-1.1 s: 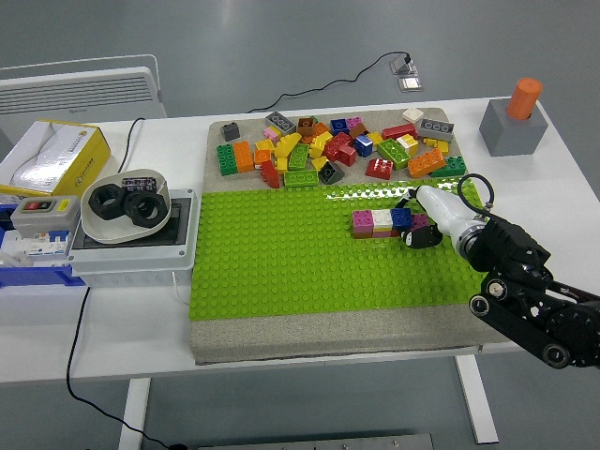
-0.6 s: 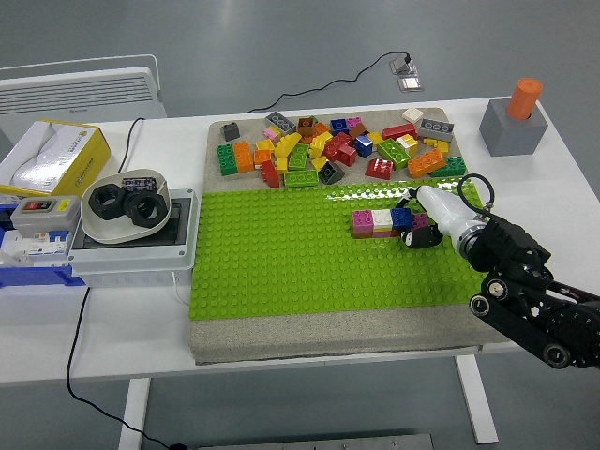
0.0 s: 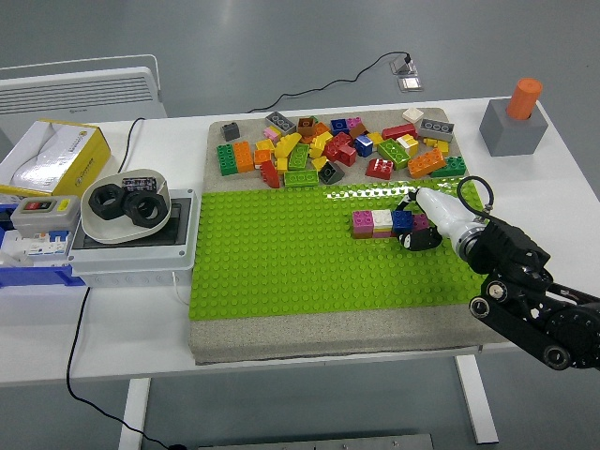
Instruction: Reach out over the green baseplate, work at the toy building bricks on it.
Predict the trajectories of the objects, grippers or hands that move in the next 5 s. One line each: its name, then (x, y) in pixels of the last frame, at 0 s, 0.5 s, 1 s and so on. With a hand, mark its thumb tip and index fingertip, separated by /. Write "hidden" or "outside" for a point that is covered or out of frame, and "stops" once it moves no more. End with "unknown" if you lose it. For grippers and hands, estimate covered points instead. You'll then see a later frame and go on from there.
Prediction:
right robot hand: (397, 235)/(396, 211) (397, 234)/(396, 211) (395, 233)/(395, 209) (394, 229)/(394, 207) (394, 228)/(394, 206) (391, 230)/(394, 206) (389, 231)/(397, 200) (397, 229)/(404, 187) (391, 227)/(404, 193) (389, 233)/(402, 206) (388, 236)/(400, 213)

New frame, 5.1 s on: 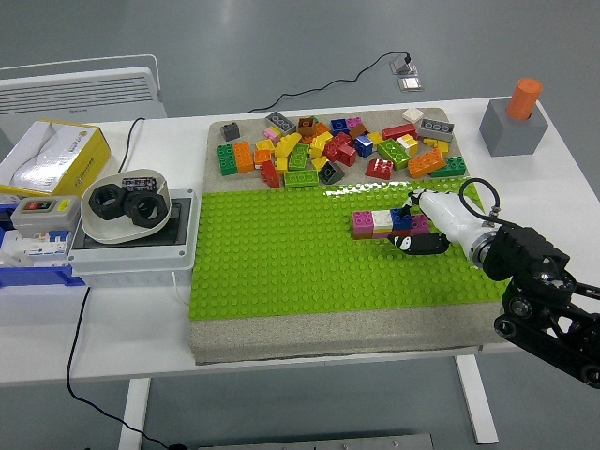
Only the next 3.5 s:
right robot hand: (388, 236)/(400, 214) (389, 237)/(400, 216) (389, 234)/(400, 214) (396, 213)/(405, 194) (426, 184)/(433, 164) (473, 179)/(481, 155) (494, 202)/(499, 175) (482, 233)/(484, 205)

